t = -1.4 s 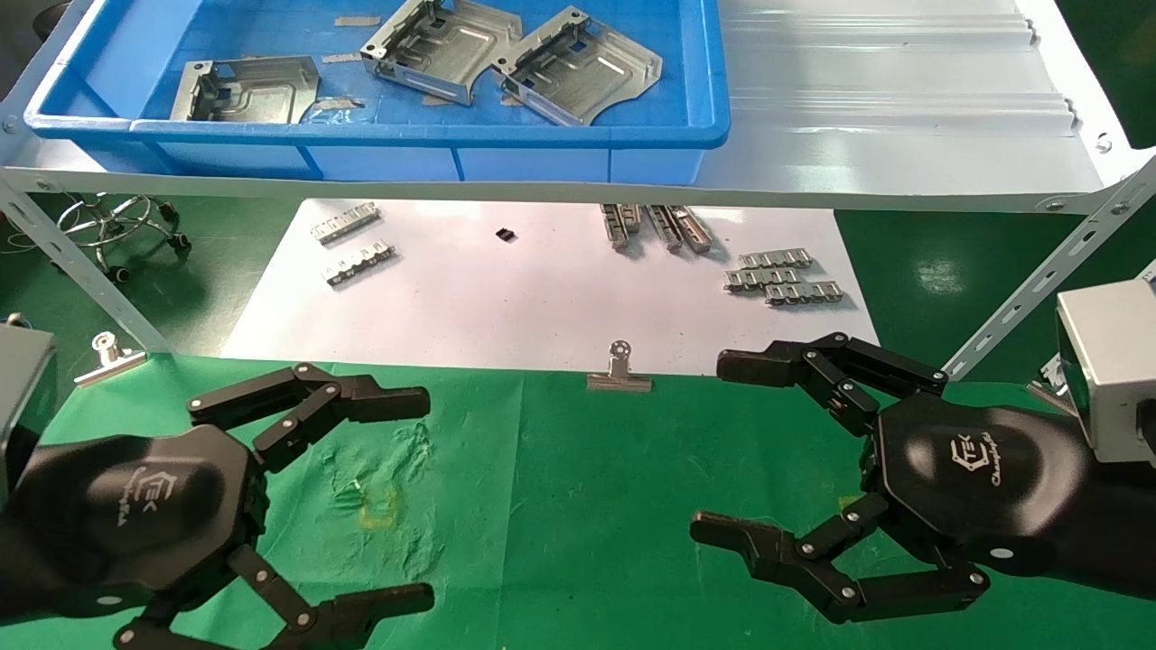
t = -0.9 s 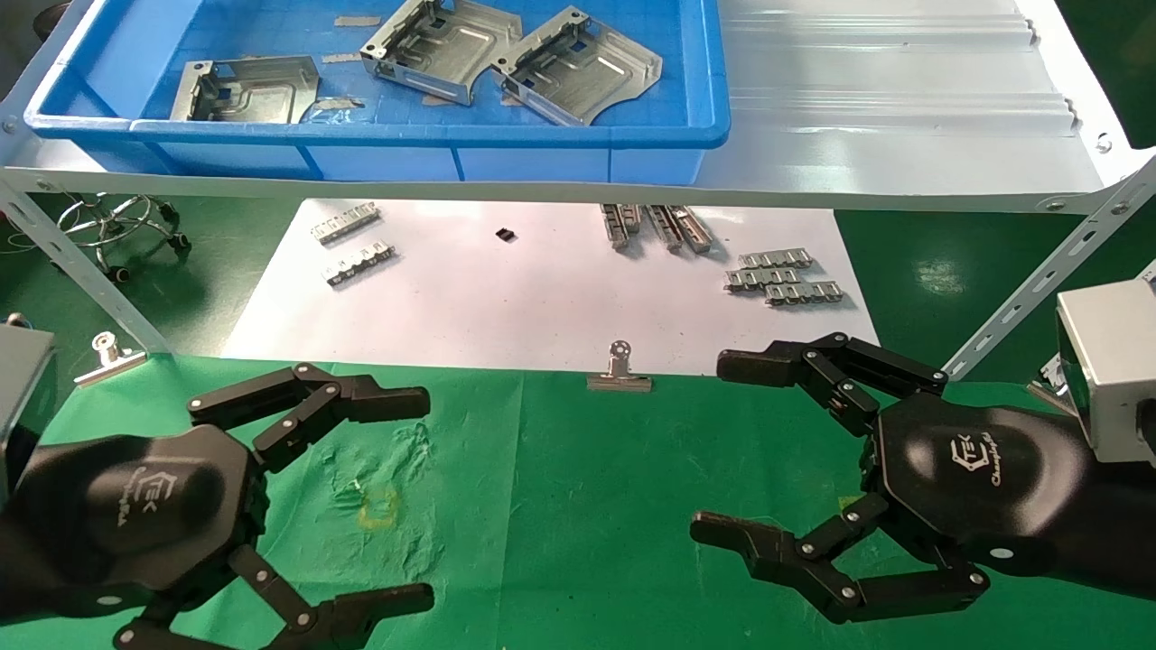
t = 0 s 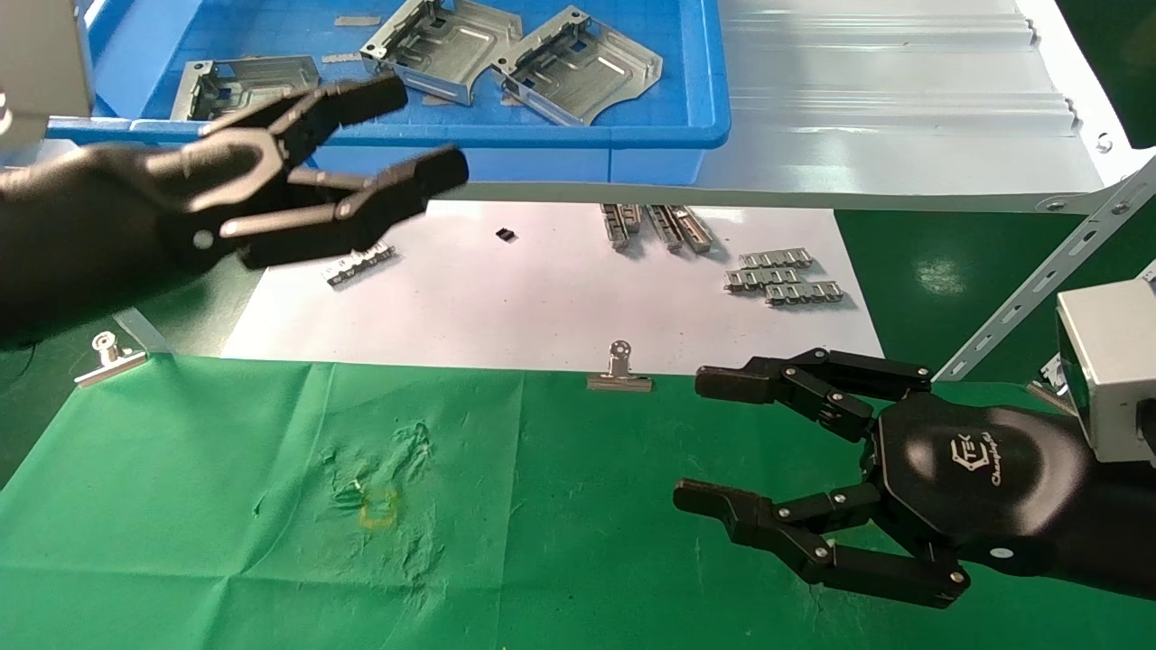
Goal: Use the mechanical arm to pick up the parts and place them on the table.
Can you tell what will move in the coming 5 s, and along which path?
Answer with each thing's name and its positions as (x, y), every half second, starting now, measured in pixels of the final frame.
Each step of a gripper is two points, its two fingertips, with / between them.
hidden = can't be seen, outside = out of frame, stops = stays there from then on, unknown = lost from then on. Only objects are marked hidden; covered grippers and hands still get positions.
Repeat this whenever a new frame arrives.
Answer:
silver stamped metal bracket: (244, 96) (244, 96) (244, 96) (244, 96) (244, 96) (244, 96) (264, 96) (228, 58) (266, 26) (332, 63) (392, 207)
robot's left gripper: (474, 179)/(421, 112) (414, 48)/(347, 11) (334, 48)/(263, 20) (265, 86)/(187, 60) (244, 117)/(165, 94) (231, 119)/(170, 103) (220, 114)/(192, 107) (191, 46)/(178, 43) outside outside (410, 215)/(405, 198)
robot's right gripper: (775, 481)/(780, 379) (762, 449)/(766, 401) (760, 429)/(761, 418) stops

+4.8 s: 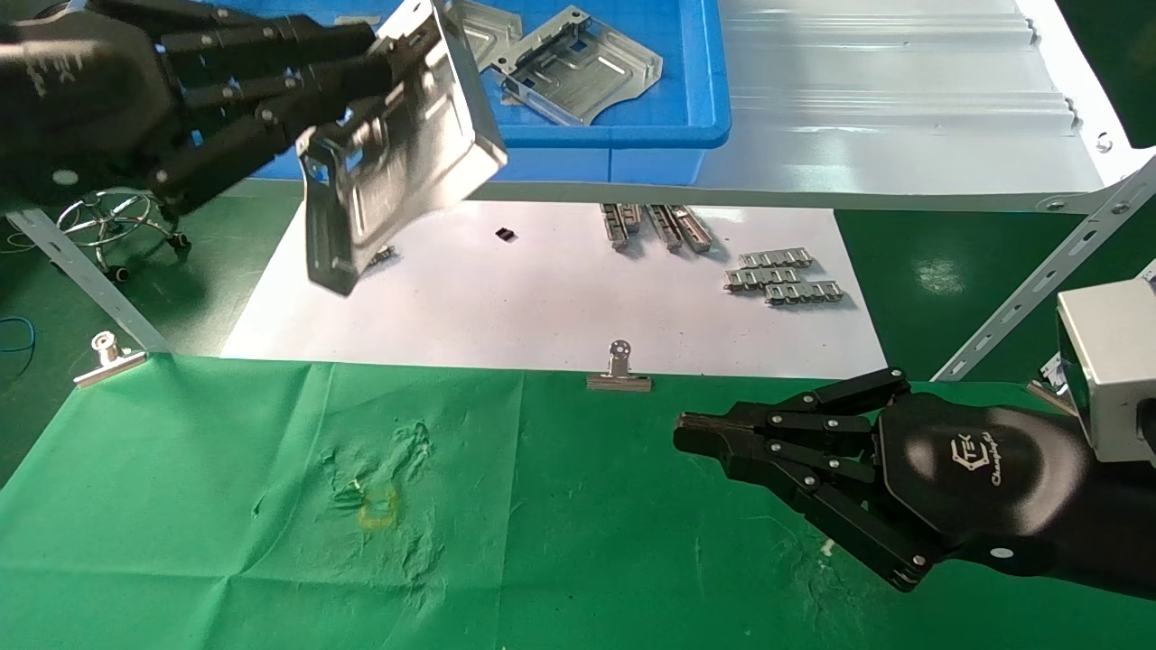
silver stamped metal bracket: (396, 146) (386, 298) (376, 450) (375, 516) (381, 531) (383, 524) stops
robot's left gripper: (394, 107)/(386, 90) (411, 334)/(410, 323) (405, 424)/(405, 418) (403, 484)/(404, 479) (405, 495)/(406, 491) (399, 491)/(400, 481) (403, 529)/(403, 485) (419, 563)/(411, 472) (434, 570)/(420, 451) (444, 573)/(430, 439) (441, 587)/(433, 432)
robot's right gripper: (760, 427)/(761, 420) (760, 427)/(761, 420) (760, 427)/(761, 420) (760, 427)/(761, 420) (760, 427)/(761, 420) (760, 427)/(761, 420) (760, 427)/(761, 420) (760, 428)/(761, 419) (762, 446)/(765, 404) (774, 478)/(779, 381) (787, 500)/(792, 369)

